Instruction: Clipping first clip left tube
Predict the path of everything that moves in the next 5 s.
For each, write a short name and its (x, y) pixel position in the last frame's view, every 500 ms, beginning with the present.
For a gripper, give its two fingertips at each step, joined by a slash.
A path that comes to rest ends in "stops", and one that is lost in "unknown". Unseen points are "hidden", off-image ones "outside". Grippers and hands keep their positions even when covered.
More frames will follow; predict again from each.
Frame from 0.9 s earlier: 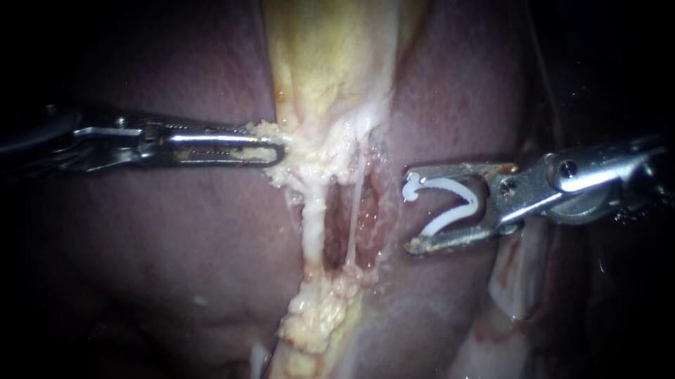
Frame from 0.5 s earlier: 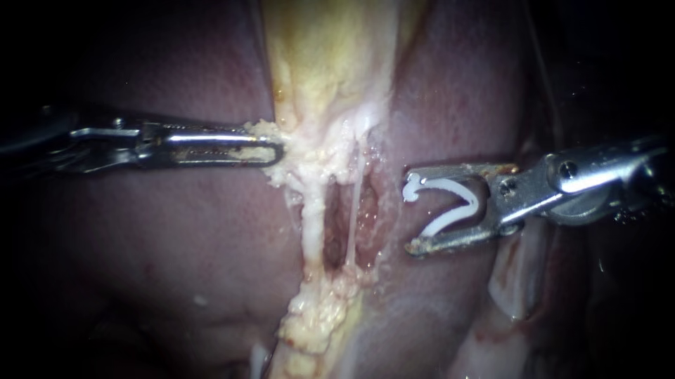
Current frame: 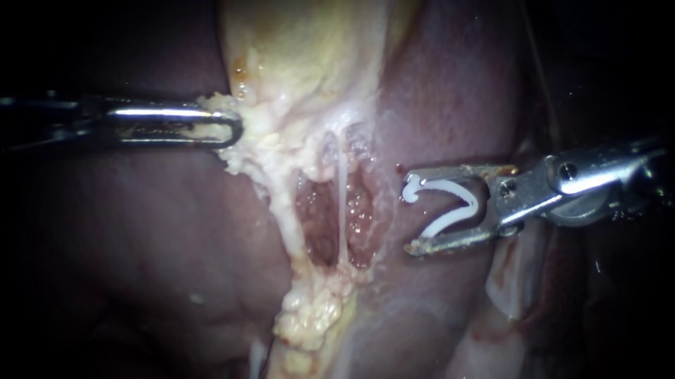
white surgical clip: (442, 205) (416, 218) (391, 230) (368, 235) (346, 241) (324, 248) (303, 257) (282, 267) (273, 280) (272, 295) (270, 310)
thick white tube (cystic duct): (289, 228) (288, 229) (288, 230) (288, 230) (288, 230) (286, 231) (283, 231) (279, 231) (275, 238) (272, 248) (269, 258)
right gripper: (406, 177)/(407, 249) (383, 190)/(381, 262) (361, 202)/(355, 273) (340, 210)/(335, 277) (318, 218)/(314, 282) (297, 228)/(294, 289) (274, 238)/(273, 297) (252, 249)/(253, 306) (241, 263)/(243, 318) (239, 280)/(241, 332) (237, 296)/(239, 346)

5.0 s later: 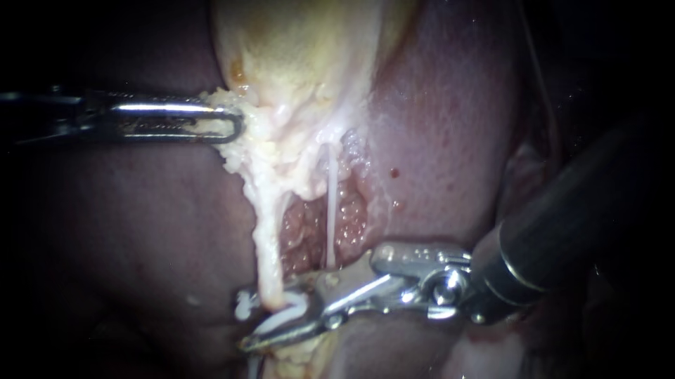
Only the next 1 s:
right gripper: (237, 296)/(239, 346) (236, 303)/(238, 338) (234, 310)/(237, 330)

